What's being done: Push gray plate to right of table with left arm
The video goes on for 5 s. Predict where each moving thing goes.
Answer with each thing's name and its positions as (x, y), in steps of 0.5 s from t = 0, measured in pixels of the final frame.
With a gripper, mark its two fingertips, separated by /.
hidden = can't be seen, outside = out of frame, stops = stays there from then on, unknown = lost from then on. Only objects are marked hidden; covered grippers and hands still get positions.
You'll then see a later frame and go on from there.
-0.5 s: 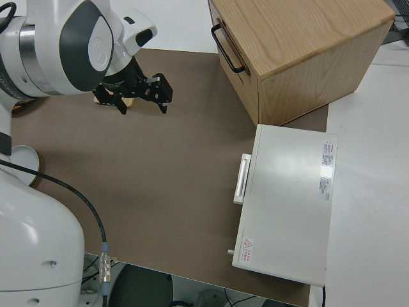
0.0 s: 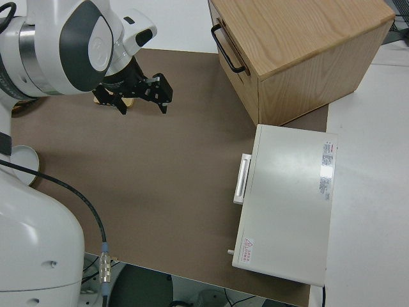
gray plate: (17, 167) (17, 167) (17, 167) (17, 167) (17, 167) (17, 167) (18, 165) (18, 163) (26, 160) (40, 154) (63, 154)
left gripper: outside outside outside outside outside outside outside outside outside (28, 157)/(30, 154) (44, 160)/(45, 158)

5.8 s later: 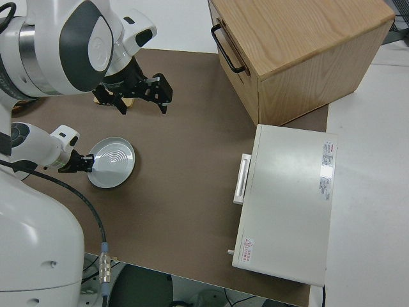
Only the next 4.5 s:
gray plate: (111, 162) (120, 164) (129, 166) (135, 168) stops
left gripper: (90, 171)/(92, 169) (100, 174)/(102, 172) (109, 177)/(112, 175) (108, 176)/(114, 173) (85, 165)/(102, 161) (62, 155)/(89, 150) (19, 128)/(44, 123) outside outside outside

